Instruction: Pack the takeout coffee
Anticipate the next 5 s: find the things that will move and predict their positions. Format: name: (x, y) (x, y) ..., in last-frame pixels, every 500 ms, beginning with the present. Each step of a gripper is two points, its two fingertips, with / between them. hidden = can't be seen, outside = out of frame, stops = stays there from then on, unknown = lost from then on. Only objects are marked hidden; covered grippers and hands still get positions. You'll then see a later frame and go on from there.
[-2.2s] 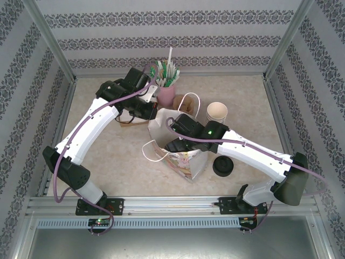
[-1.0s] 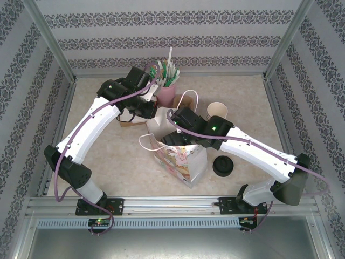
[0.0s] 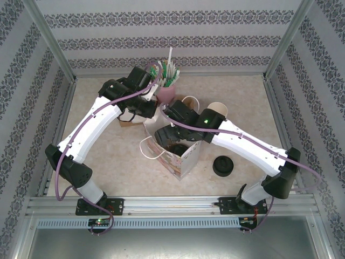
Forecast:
robot's left gripper: (152, 112)/(153, 112) (151, 111)/(152, 112) (150, 108)/(156, 110) (149, 105)/(159, 108) (145, 101)/(158, 105) (135, 98)/(151, 102) (129, 92)/(145, 94) (156, 55)/(166, 55) (164, 59)/(173, 59) (166, 57)/(172, 57) (168, 54)/(169, 54)
robot's right gripper: (161, 137)/(181, 128) (168, 131)/(186, 124) (181, 124)/(196, 119) (187, 130)/(198, 126) (191, 132)/(202, 127) (198, 126)/(209, 122) (199, 78)/(213, 76) (202, 82)/(215, 81) (217, 101)/(229, 100) (212, 109)/(224, 109) (211, 110)/(222, 110)

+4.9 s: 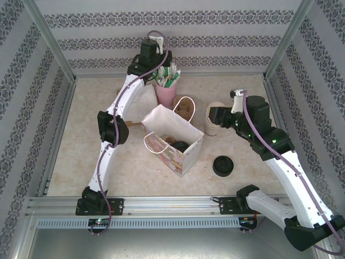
white wrapped straw: (168, 67) (163, 56) (159, 45) (159, 69) (158, 92) (163, 120) (165, 131) stops
robot's left gripper: (168, 54)/(169, 54) (167, 47)/(167, 47) (160, 29)/(160, 29) (146, 51)/(147, 52) (157, 81)/(157, 81) (160, 85)/(170, 93) (151, 79)/(160, 84) (127, 88)/(135, 86) (131, 98)/(140, 97) (132, 101)/(141, 99) (132, 108)/(140, 106)
robot's right gripper: (211, 109)/(223, 109) (210, 111)/(221, 111) (211, 112)/(223, 112) (214, 114)/(225, 113) (212, 122)/(222, 120) (207, 128)/(218, 125) (205, 129)/(216, 127) (204, 129)/(215, 126) (206, 131)/(218, 128) stops

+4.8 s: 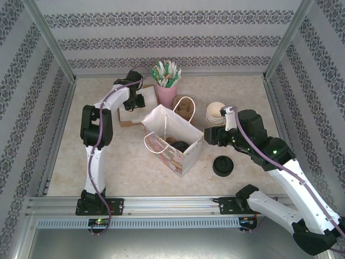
white paper napkin: (138, 104) (138, 102) (139, 100) (141, 99) (153, 102) (165, 105) (171, 109) (169, 113) (167, 118) (165, 120) (163, 118)
robot's left gripper: (132, 108)/(140, 107) (134, 107)/(138, 106) (136, 106)/(136, 106) (125, 88)/(126, 88) (121, 82)/(121, 82) (150, 94)/(151, 94) (156, 109)/(156, 110) (152, 113)/(152, 113) (155, 113)/(155, 114) (158, 110)/(158, 111) (163, 109)/(163, 110)
robot's right gripper: (205, 131)/(217, 129) (205, 132)/(217, 129) (205, 132)/(217, 129) (207, 131)/(218, 128) (208, 125)/(219, 122) (208, 121)/(219, 118) (202, 123)/(212, 118) (185, 121)/(197, 109) (168, 121)/(180, 100) (166, 127)/(171, 114) (160, 127)/(164, 117)

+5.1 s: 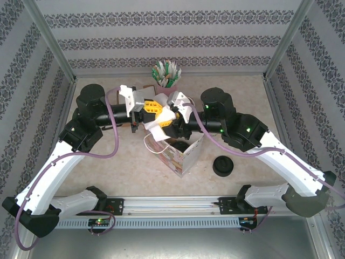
white paper napkin: (163, 117) (162, 117) (161, 118) (161, 121) (162, 121) (164, 122) (164, 124) (163, 128) (164, 130) (166, 132) (166, 132)
robot's left gripper: (163, 109)/(163, 110) (157, 98)/(162, 113) (122, 101)/(136, 109) (123, 111)/(136, 114) (123, 116)/(136, 118) (126, 117)/(136, 118) (127, 117)/(136, 118) (128, 117)/(136, 117) (126, 116)/(136, 117) (113, 110)/(131, 112) (86, 109)/(109, 104)
robot's right gripper: (160, 125)/(164, 117) (162, 124)/(163, 123) (169, 125)/(170, 124) (167, 128)/(168, 128) (163, 133)/(169, 127) (169, 131)/(174, 126) (174, 139)/(177, 137) (173, 144)/(174, 143) (171, 139)/(181, 131) (194, 115)/(209, 108) (247, 103)/(272, 109)

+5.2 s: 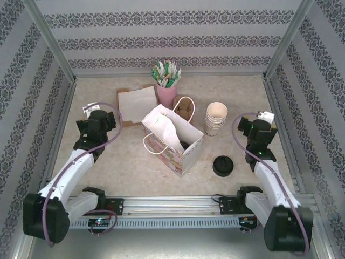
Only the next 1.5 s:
robot's left gripper: (85, 119)/(106, 114) (85, 132)/(104, 127) (90, 126)/(109, 122) (98, 123)/(116, 121)
robot's right gripper: (247, 118)/(267, 125) (234, 121)/(252, 125) (229, 118)/(247, 120) (228, 116)/(247, 119)

